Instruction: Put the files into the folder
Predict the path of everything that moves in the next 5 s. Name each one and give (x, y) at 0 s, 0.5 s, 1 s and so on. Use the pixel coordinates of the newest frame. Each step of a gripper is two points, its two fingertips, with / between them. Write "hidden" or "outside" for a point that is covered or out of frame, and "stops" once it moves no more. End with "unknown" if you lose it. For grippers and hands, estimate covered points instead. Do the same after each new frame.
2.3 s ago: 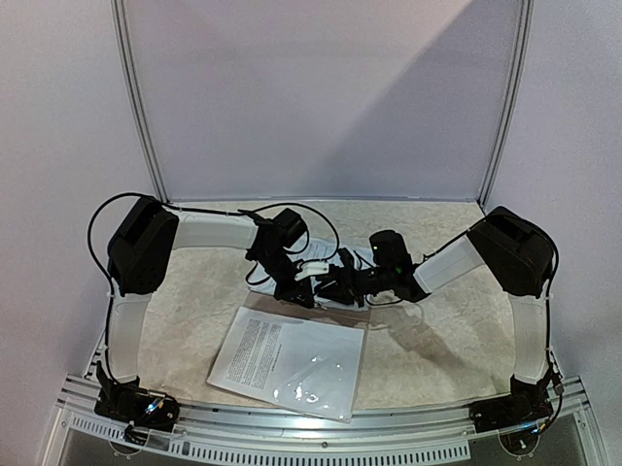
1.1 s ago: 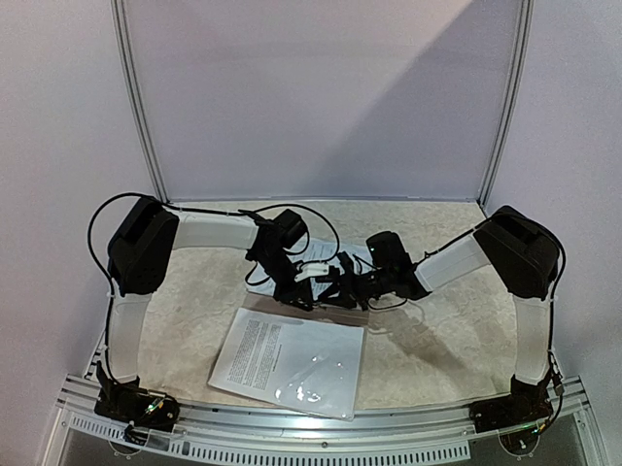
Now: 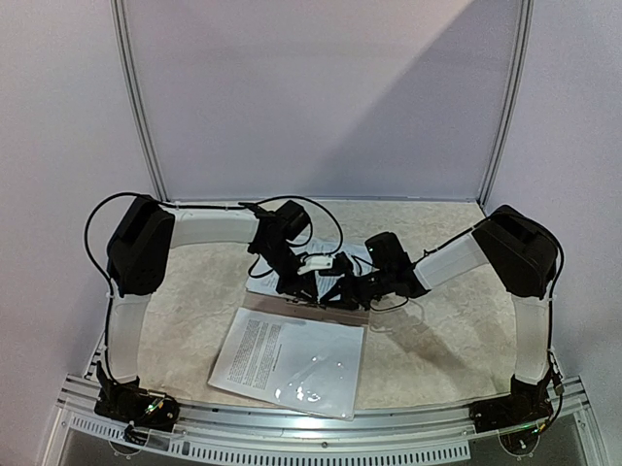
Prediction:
robot's left gripper: (316, 296)/(315, 301) (315, 299)/(314, 304) (301, 288)/(300, 295) (301, 294)/(299, 305) (309, 299)/(308, 304) (311, 299)/(310, 303) (312, 299)/(311, 303) (318, 291)/(314, 302) (299, 283)/(299, 289) (293, 290)/(294, 297) (311, 292)/(309, 301)

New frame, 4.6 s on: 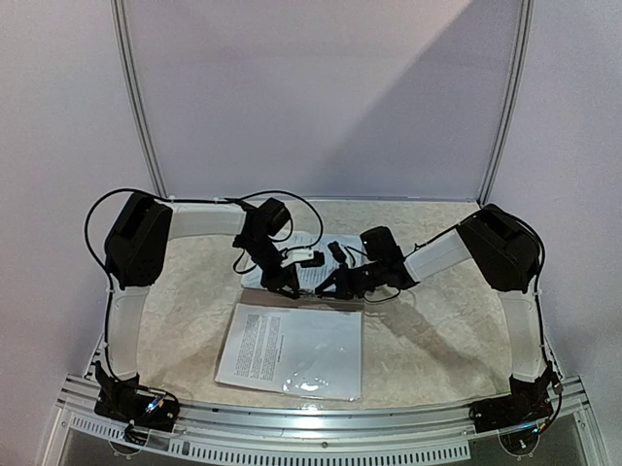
beige folder with clear sleeves: (295, 314) (295, 314) (298, 311) (299, 311) (299, 311) (299, 311) (302, 308) (305, 306) (306, 306) (306, 306) (301, 307)
robot's left gripper: (298, 289)/(297, 298) (311, 292)/(310, 298) (313, 293)/(312, 297) (314, 295)/(313, 297) (314, 292)/(311, 300) (306, 284)/(305, 291) (293, 304)/(293, 311) (296, 303)/(295, 309) (314, 268)/(312, 279) (312, 281)/(311, 292) (311, 289)/(310, 293)
robot's right gripper: (321, 298)/(322, 298) (320, 296)/(321, 296) (322, 293)/(324, 295) (323, 293)/(324, 295) (324, 291)/(324, 292) (325, 293)/(326, 294) (327, 291)/(327, 291) stops

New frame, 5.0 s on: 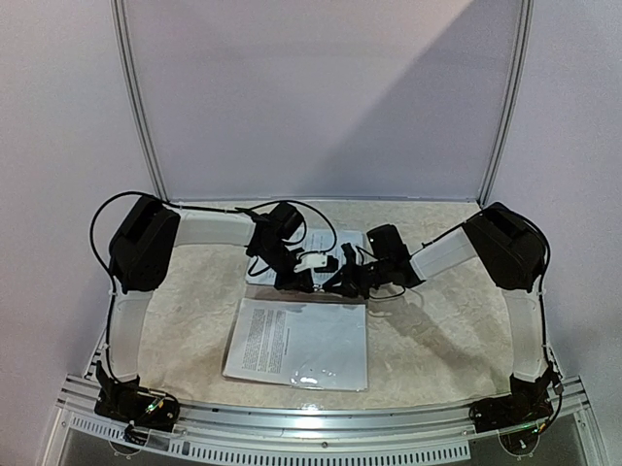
beige folder with clear sleeves: (300, 307) (304, 328) (306, 329) (307, 327) (308, 325) (310, 323) (310, 322) (310, 323) (310, 325) stops
stack of printed papers: (306, 258) (306, 277) (305, 276) (300, 275) (295, 275) (289, 274) (288, 274) (292, 274) (302, 274) (304, 275) (307, 276)
robot's left gripper: (311, 290)/(310, 294) (313, 311)/(312, 318) (307, 300)/(306, 310) (284, 322)/(284, 328) (285, 322)/(285, 328) (287, 319)/(286, 328) (300, 293)/(301, 304) (306, 299)/(306, 308) (310, 301)/(310, 309) stops
robot's right gripper: (328, 289)/(328, 289) (331, 310)/(331, 310) (331, 311)/(331, 311) (329, 306)/(329, 307) (327, 300)/(327, 301) (326, 300)/(327, 300) (327, 301)/(327, 301) (328, 303)/(329, 303) (331, 310)/(332, 310) stops

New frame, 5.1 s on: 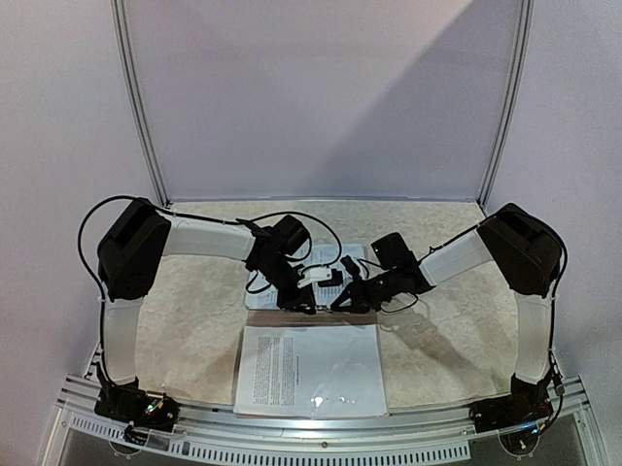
beige folder with clear sleeves: (309, 328) (309, 326) (309, 326) (309, 326) (309, 326) (306, 326) (307, 317) (323, 291) (328, 281) (328, 278) (336, 276)
stack of printed papers: (307, 277) (309, 275) (308, 274) (309, 274) (310, 273) (315, 274) (337, 273) (372, 263) (379, 263) (379, 263) (385, 272)
robot's left gripper: (312, 304)/(312, 312) (312, 302)/(312, 310) (299, 293)/(296, 304) (218, 334)/(214, 346) (212, 342)/(209, 355) (213, 340)/(210, 352) (216, 269)/(219, 283) (225, 246)/(233, 253) (235, 288)/(242, 285) (240, 293)/(247, 289) (260, 272)/(262, 269)
robot's right gripper: (332, 311)/(332, 311) (334, 322)/(336, 323) (359, 284)/(367, 285) (306, 289)/(312, 277) (292, 310)/(296, 299) (293, 309)/(294, 304) (298, 295)/(301, 292) (329, 253)/(332, 252) (337, 247)/(340, 247) (336, 245)/(339, 245) (337, 258)/(341, 258)

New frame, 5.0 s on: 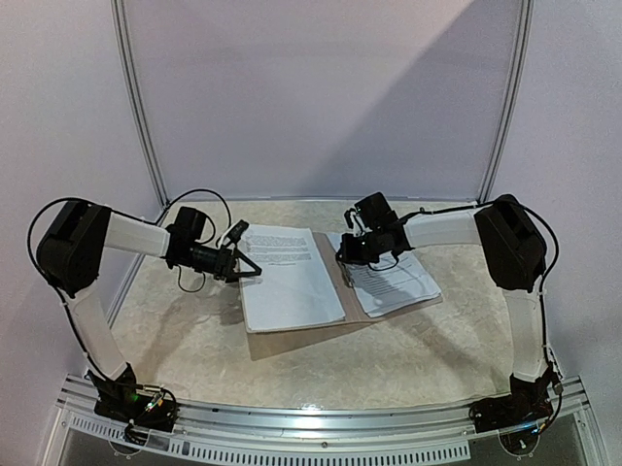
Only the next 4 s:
beige folder with clear sleeves: (335, 277) (348, 268) (349, 281) (346, 289) (347, 303) (347, 303) (349, 303) stops
stack of printed papers: (385, 272) (385, 272) (365, 295) (360, 293) hidden hidden hidden hidden hidden
robot's left gripper: (258, 275)/(261, 272) (299, 240)/(295, 240) (314, 215)/(317, 223) (342, 234)/(341, 249) (447, 257)/(441, 295) (275, 244)/(282, 276) (298, 297)/(296, 335) (276, 252)/(282, 288) (149, 226)/(178, 236)
robot's right gripper: (337, 257)/(341, 257) (333, 262)/(336, 263) (317, 270)/(326, 272) (372, 234)/(384, 237) (458, 254)/(471, 258) (419, 301)/(432, 301) (387, 276)/(398, 277) (427, 237)/(458, 240) (486, 284)/(517, 294)

